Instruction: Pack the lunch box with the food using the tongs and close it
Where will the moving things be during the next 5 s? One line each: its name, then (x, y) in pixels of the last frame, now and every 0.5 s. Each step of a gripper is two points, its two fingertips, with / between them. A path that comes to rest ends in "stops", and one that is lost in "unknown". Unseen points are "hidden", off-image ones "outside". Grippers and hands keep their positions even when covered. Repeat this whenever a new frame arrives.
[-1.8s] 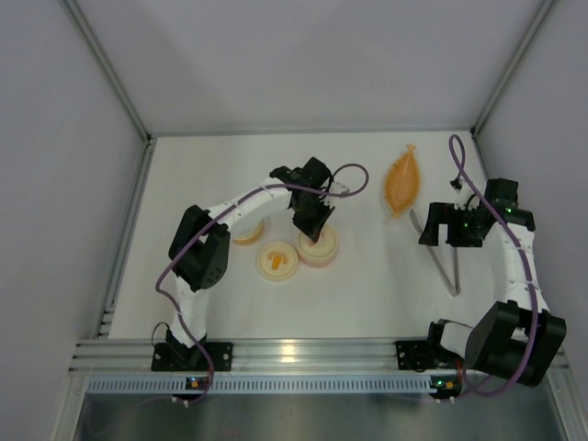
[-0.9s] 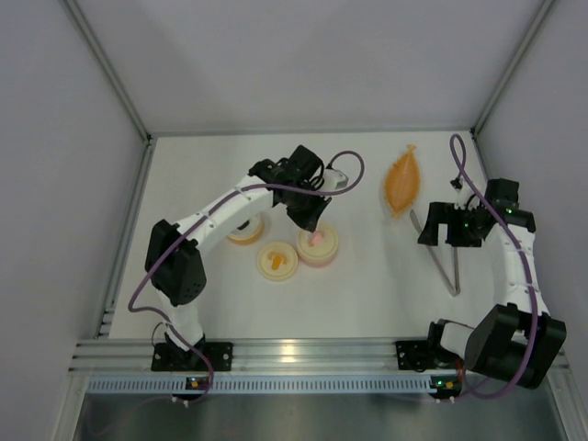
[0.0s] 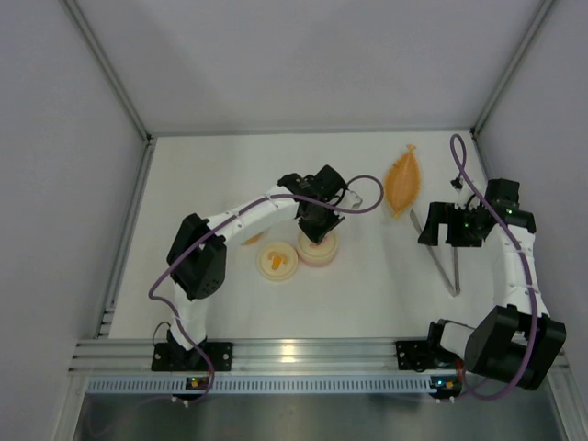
cream lid with orange handle: (277, 261) (277, 261) (277, 261) (277, 261) (277, 261) (276, 262) (275, 266) (260, 231) (239, 223) (241, 220) (243, 219)
robot's left gripper: (318, 242)/(318, 242) (321, 249)/(321, 249) (313, 235)/(317, 240) (260, 230)/(262, 254) (280, 239)/(278, 259) (280, 253)/(276, 269) (276, 262)/(276, 263) (259, 228)/(260, 228) (233, 219)/(234, 219) (238, 213)/(239, 212) (240, 218)/(241, 218)

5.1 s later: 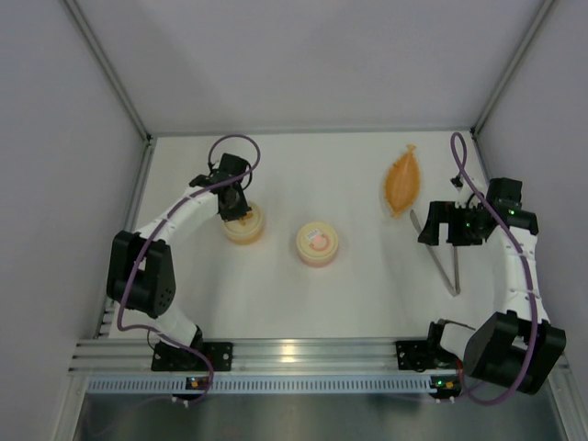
cream lid with orange handle: (243, 220) (242, 218) (242, 217) (242, 218) (242, 219) (241, 216) (241, 216) (243, 220) (246, 221) (251, 226) (262, 231)
yellow round lunch box: (244, 226) (244, 226) (244, 226) (244, 226) (244, 226) (244, 226) (244, 226) (245, 226) (247, 227) (252, 231) (264, 237)
robot's left gripper: (240, 216)/(240, 216) (238, 213)/(239, 213) (239, 213)/(239, 213) (238, 215)/(239, 214) (238, 216)/(238, 216) (236, 215)/(237, 215) (238, 213)/(239, 213) (239, 217)/(240, 216) (242, 217)/(242, 217) (249, 224)/(250, 224) (261, 228)/(262, 229)

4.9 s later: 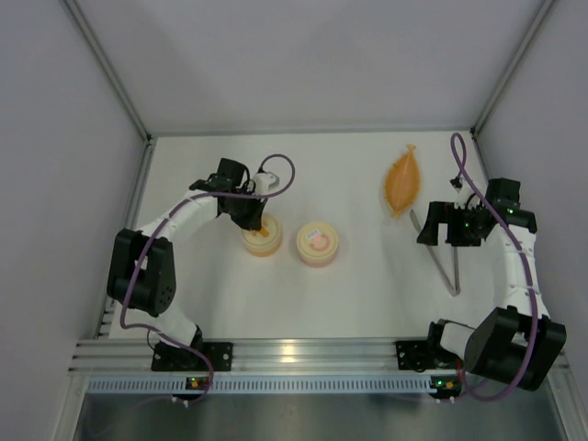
cream lid with orange handle: (261, 231) (267, 233) (275, 240) (279, 247) (276, 245) stops
yellow round lunch box: (263, 237) (269, 238) (276, 246) (280, 252) (277, 251) stops
robot's left gripper: (260, 228)/(261, 228) (268, 231)/(268, 231) (279, 242)/(280, 242) (281, 243)/(284, 252) (264, 227)/(271, 237) (270, 246)/(270, 247) (278, 252)/(278, 252) (284, 245)/(284, 245) (283, 246)/(283, 246) (281, 246)/(281, 246) (275, 237)/(275, 237)

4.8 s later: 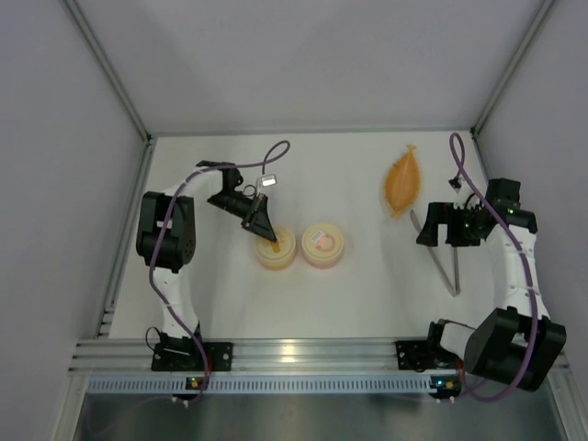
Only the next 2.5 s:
robot's left gripper: (276, 240)/(276, 240) (275, 234)/(275, 234) (273, 234)/(273, 234) (271, 230)/(271, 229) (243, 216)/(261, 224) (205, 238)/(233, 245)
robot's right gripper: (418, 240)/(446, 240) (417, 240)/(446, 240) (417, 240)/(446, 240) (416, 237)/(444, 236) (403, 230)/(431, 225) (394, 241)/(424, 233)

